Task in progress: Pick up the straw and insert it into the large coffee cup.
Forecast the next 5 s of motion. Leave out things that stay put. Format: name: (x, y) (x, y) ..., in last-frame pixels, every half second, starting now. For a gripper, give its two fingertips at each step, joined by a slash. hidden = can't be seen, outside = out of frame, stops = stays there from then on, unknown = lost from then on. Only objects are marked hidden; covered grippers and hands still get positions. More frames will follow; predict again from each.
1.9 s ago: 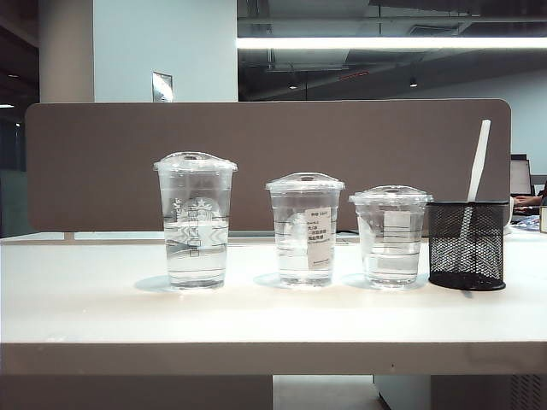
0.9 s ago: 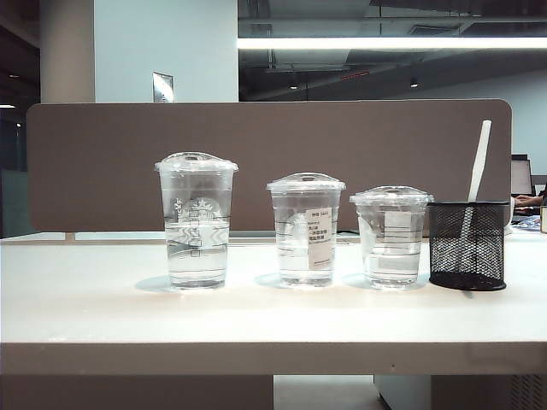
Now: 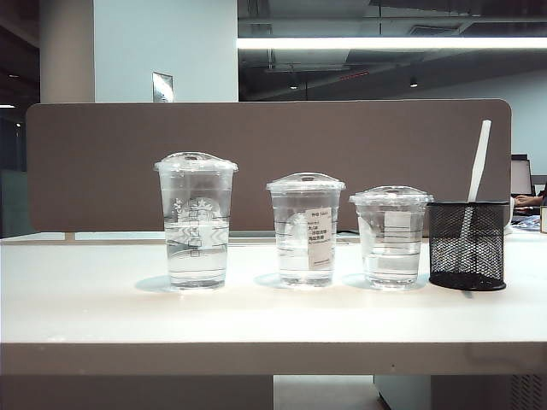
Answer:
robot's right gripper: outside outside outside outside outside outside (499, 170)/(531, 168) (460, 166)/(495, 164) (455, 180)/(469, 179) (446, 160)/(452, 160) (431, 174)/(462, 173)

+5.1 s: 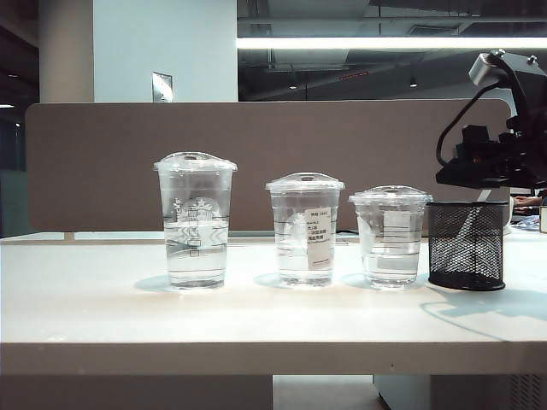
white straw: (480, 204) (480, 204) (475, 203) (475, 203) (473, 199) (457, 166) (446, 34) (296, 2) (233, 43) (210, 77) (208, 95)
black mesh pen holder: (467, 245) (467, 245) (467, 245) (467, 245) (466, 245) (454, 244) stops
robot's right gripper: (431, 179)/(463, 178) (446, 190)/(480, 188) (461, 185)/(485, 184) (471, 192)/(481, 192) (471, 180)/(477, 179) (468, 124)/(472, 124) outside outside outside (204, 19)/(208, 21) (202, 33)/(206, 36)

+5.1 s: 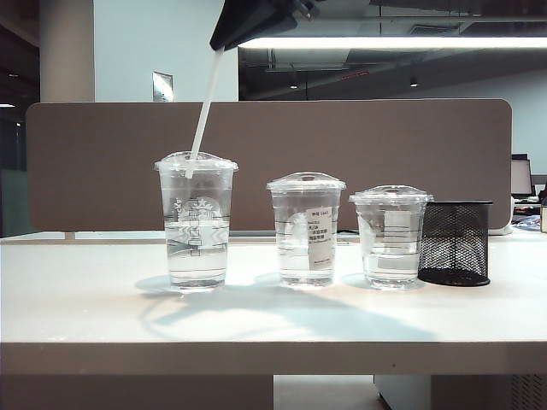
white straw: (208, 98) (187, 182) (187, 191) stops
robot's right gripper: (202, 41)/(206, 43) (180, 85)/(206, 94) outside outside outside outside (516, 70)/(517, 72) (507, 172)/(508, 174) (529, 167)/(531, 168) outside outside

